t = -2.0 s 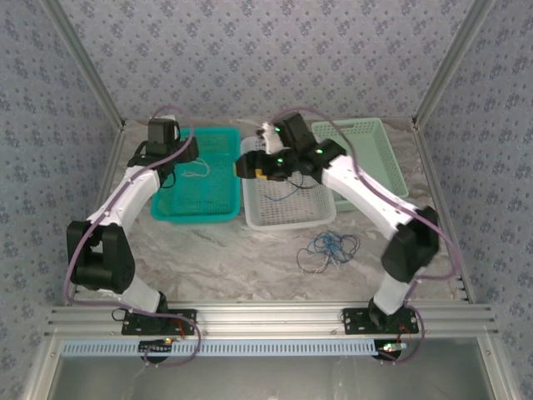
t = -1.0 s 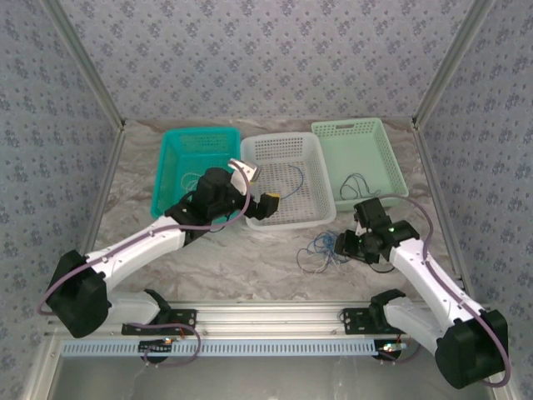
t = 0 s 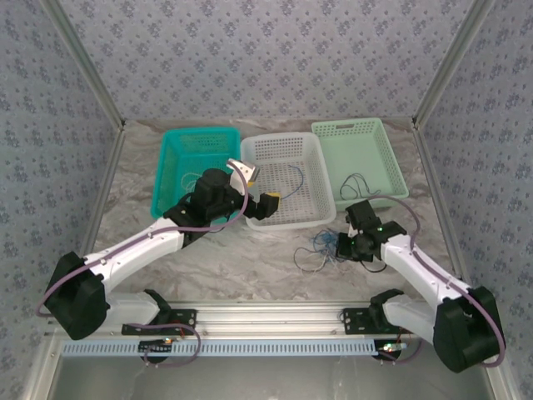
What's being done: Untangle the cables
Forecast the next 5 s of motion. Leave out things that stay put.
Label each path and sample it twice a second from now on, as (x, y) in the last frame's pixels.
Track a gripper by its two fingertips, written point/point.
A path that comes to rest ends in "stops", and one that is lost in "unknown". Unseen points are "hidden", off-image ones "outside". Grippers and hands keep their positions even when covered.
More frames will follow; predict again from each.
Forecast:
teal basket: (197, 174) (197, 174) (197, 174) (197, 174) (197, 174) (197, 174) (197, 174) (197, 174) (197, 174) (193, 175) (169, 183)
white basket: (286, 181) (286, 181) (286, 181) (286, 181) (286, 181) (286, 181) (286, 181) (286, 181) (286, 180) (282, 179) (266, 185)
blue cable: (327, 242) (327, 241) (325, 234) (327, 227) (331, 217) (332, 207) (335, 197) (350, 186) (366, 182) (377, 182) (380, 184)
blue cable: (333, 247) (333, 247) (332, 247) (333, 246) (332, 246) (329, 245) (325, 245) (323, 252) stops
white cable: (322, 257) (322, 257) (322, 257) (321, 256) (320, 256) (315, 256) (311, 258) (310, 267) stops
white cable: (196, 187) (196, 187) (196, 187) (196, 187) (196, 187) (196, 187) (196, 187) (196, 187) (196, 187) (193, 188) (168, 196)
short blue cable: (289, 185) (289, 185) (289, 185) (289, 185) (289, 185) (289, 185) (289, 185) (289, 185) (288, 184) (285, 184) (265, 191)
robot's left gripper: (255, 181)/(278, 196) (257, 180)/(280, 194) (277, 191)/(296, 208) (301, 196)/(317, 217) (303, 192)/(322, 213) (309, 190)/(331, 206) (318, 205)/(340, 220) (305, 210)/(328, 226) (292, 210)/(316, 225) (289, 210)/(313, 225) (302, 213)/(307, 217)
robot's right gripper: (341, 252)/(342, 252) (336, 244)/(337, 244) (335, 225)/(335, 225) (336, 222)/(337, 222) (338, 212)/(338, 212) (333, 198)/(334, 198) (353, 182)/(353, 182) (371, 173)/(371, 172) (390, 171)/(391, 170) (415, 168)/(415, 168) (430, 174)/(431, 174)

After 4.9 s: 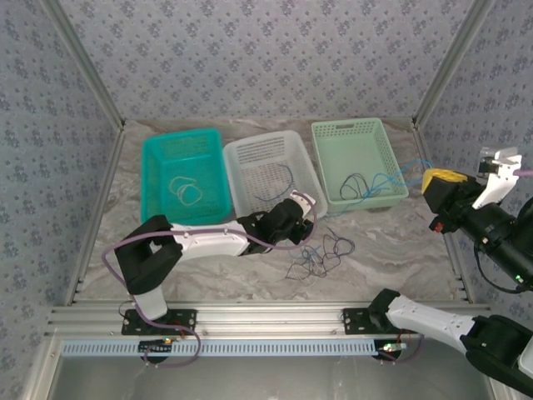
teal basket: (185, 177) (123, 199) (123, 199) (123, 199) (123, 199) (123, 199) (124, 199) (133, 198) (150, 196) (167, 195) (173, 195)
white basket: (273, 179) (247, 200) (248, 200) (248, 200) (248, 200) (248, 200) (248, 200) (256, 196) (269, 196) (282, 197) (287, 197)
blue cable: (384, 183) (368, 186) (360, 188) (322, 174) (284, 175) (257, 191) (257, 202) (262, 208) (274, 212) (287, 215) (292, 217)
white cable: (186, 190) (120, 211) (120, 211) (120, 211) (120, 211) (120, 211) (120, 211) (127, 211) (145, 210) (162, 210) (169, 210)
short blue cable: (279, 185) (226, 208) (226, 208) (226, 208) (226, 208) (226, 208) (226, 208) (231, 202) (245, 203) (258, 203) (264, 203)
black cable: (356, 187) (356, 187) (356, 187) (356, 187) (356, 187) (356, 187) (356, 187) (356, 187) (361, 186) (365, 186) (367, 186)
robot's left gripper: (297, 213)/(310, 222) (299, 214)/(304, 217) (301, 212)/(312, 222) (276, 183)/(292, 193) (206, 174)/(231, 180) (180, 173)/(213, 175) (152, 192)/(182, 186) (173, 193)/(193, 187) (210, 186)/(224, 186) (212, 187)/(228, 189) (192, 187)/(222, 189)
robot's right gripper: (425, 171)/(426, 171) (407, 176)/(408, 175) (394, 176)/(395, 176) (354, 161)/(355, 161) (293, 146)/(294, 145) (266, 161)/(267, 161) (261, 188)/(264, 188) (278, 188)/(283, 188) (298, 192)/(302, 193) (283, 198)/(291, 199) (265, 202)/(281, 199)

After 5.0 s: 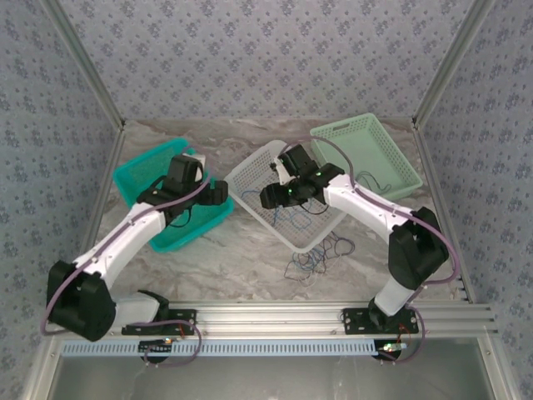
teal basket: (173, 195) (173, 195) (173, 195) (173, 195) (177, 194) (182, 193) stops
white basket: (287, 197) (286, 197) (290, 189) (294, 174) stops
blue cable: (292, 217) (291, 216) (293, 208) (294, 193) stops
black cable: (316, 258) (316, 258) (316, 258) (316, 258) (316, 258) (316, 258) (316, 258) (315, 256) (314, 255) (318, 240) (321, 228)
blue cable: (319, 252) (319, 252) (319, 252) (319, 252) (319, 252) (319, 252) (319, 252) (320, 252) (320, 252) (325, 249) (328, 246)
white cable: (310, 267) (310, 267) (310, 267) (310, 267) (310, 267) (310, 267) (310, 267) (310, 267) (310, 267) (311, 260) (312, 252)
short blue cable: (264, 203) (263, 203) (268, 193) (270, 175) stops
robot's left gripper: (192, 187)/(222, 188) (183, 198)/(212, 196) (184, 201)/(213, 199) (195, 203)/(222, 202) (209, 192)/(232, 193) (224, 194)/(240, 198) (230, 197)/(246, 206) (219, 183)/(244, 194) (216, 183)/(242, 192) (258, 189)/(277, 206) (303, 202)/(316, 225)
robot's right gripper: (265, 202)/(280, 199) (256, 228)/(270, 221) (260, 211)/(263, 210) (253, 189)/(256, 188) (258, 176)/(277, 175) (342, 209)/(363, 214) (336, 238)/(352, 243) (318, 249)/(328, 252) (324, 243)/(325, 244) (327, 211)/(328, 211) (327, 196)/(328, 196)

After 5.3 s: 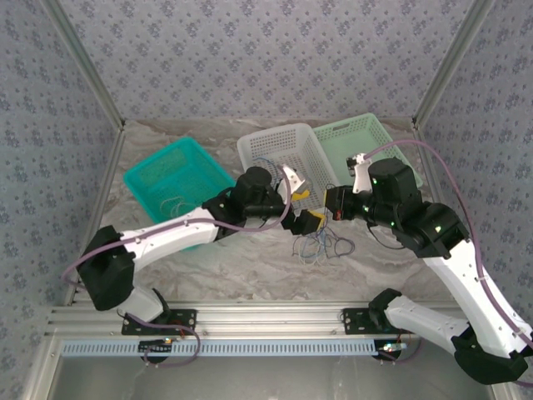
black cable: (321, 225) (324, 218) (333, 193) (338, 164) (343, 147) (347, 158) (350, 185) (353, 212) (354, 214) (353, 200) (351, 197)
blue cable: (328, 245) (330, 244) (332, 242) (335, 242) (337, 242) (337, 242) (338, 241) (338, 241) (338, 238) (338, 233) (336, 233)
white cable: (313, 248) (316, 244) (321, 229) (325, 235) (327, 238) (329, 238) (330, 237) (331, 236) (335, 235) stops
robot's left gripper: (309, 195)/(324, 217) (321, 198)/(335, 218) (320, 205)/(334, 223) (315, 214)/(329, 230) (318, 216)/(332, 232) (327, 220)/(334, 229) (332, 217)/(333, 219) (340, 211)/(340, 212) (351, 198)/(352, 198) (358, 175)/(358, 175) (356, 177)/(356, 178)
robot's right gripper: (325, 196)/(326, 196) (324, 194)/(324, 194) (338, 166)/(339, 166) (357, 129)/(357, 129) (364, 107)/(364, 107) (384, 93)/(384, 93) (384, 111)/(384, 111) (391, 134)/(395, 134) (374, 137)/(392, 140) (360, 183)/(384, 184) (352, 204)/(368, 202)

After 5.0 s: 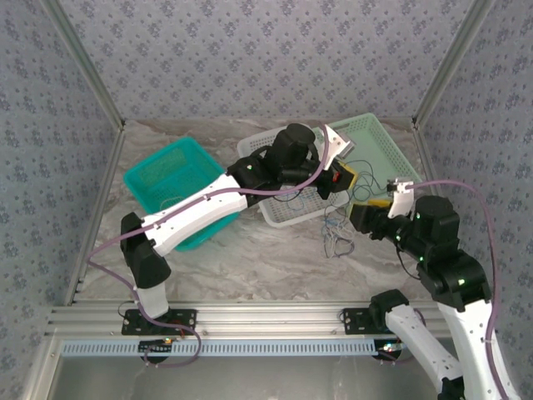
black cable: (351, 197) (351, 197) (352, 199) (353, 202) (353, 204) (353, 204) (354, 204) (357, 204) (362, 205) (367, 206) (371, 208)
white cable: (339, 234) (336, 235) (336, 236) (336, 237) (337, 237) (338, 232) (340, 245) (342, 255) (344, 248) (346, 242) (347, 237)
robot's left gripper: (356, 177)/(356, 178) (356, 178)/(357, 178) (358, 180)/(358, 181) (358, 178)/(362, 181) (318, 177)/(340, 194) (319, 190)/(341, 206) (343, 199)/(361, 217) (345, 219)/(359, 235) (330, 225)/(345, 240) (317, 226)/(339, 244) (298, 219)/(323, 236)
robot's right gripper: (352, 204)/(368, 202) (339, 202)/(356, 197) (335, 195)/(350, 191) (340, 191)/(341, 191) (351, 190)/(352, 190) (350, 185)/(351, 185) (350, 186)/(350, 186) (358, 171)/(359, 171) (367, 162)/(368, 161) (373, 167)/(373, 167) (369, 177)/(370, 177)

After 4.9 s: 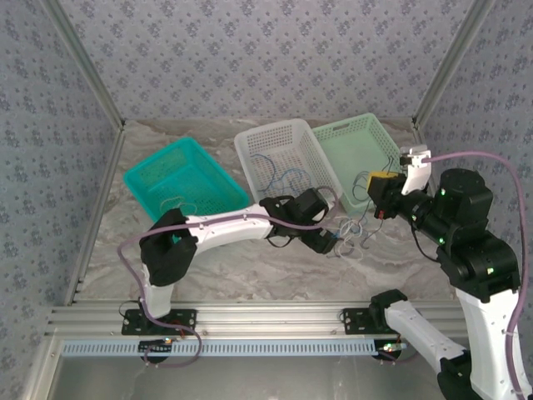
black cable: (371, 208) (370, 210) (368, 208) (369, 205) (372, 202) (374, 200) (374, 183) (374, 162) (379, 140) (395, 110) (385, 154)
blue cable: (341, 240) (351, 241) (351, 241) (348, 245) (345, 252) (342, 260) (341, 263) stops
white cable: (348, 237) (345, 239) (343, 234) (342, 235) (341, 240) (341, 245) (339, 248) (336, 250) stops
robot's left gripper: (305, 225)/(329, 242) (273, 206)/(300, 223) (295, 190)/(320, 211) (334, 197)/(352, 222) (356, 197)/(369, 218) (353, 224)/(359, 232) (337, 229)/(347, 242) (317, 208)/(338, 230) (308, 210)/(330, 232) (307, 210)/(329, 232) (299, 207)/(323, 228)
robot's right gripper: (369, 175)/(369, 175) (367, 179)/(368, 179) (363, 178)/(364, 178) (363, 173)/(364, 173) (363, 173)/(364, 173) (366, 169)/(367, 169) (374, 162)/(375, 162) (385, 117)/(386, 116) (392, 84)/(393, 84) (416, 35)/(417, 35) (392, 70)/(393, 70)

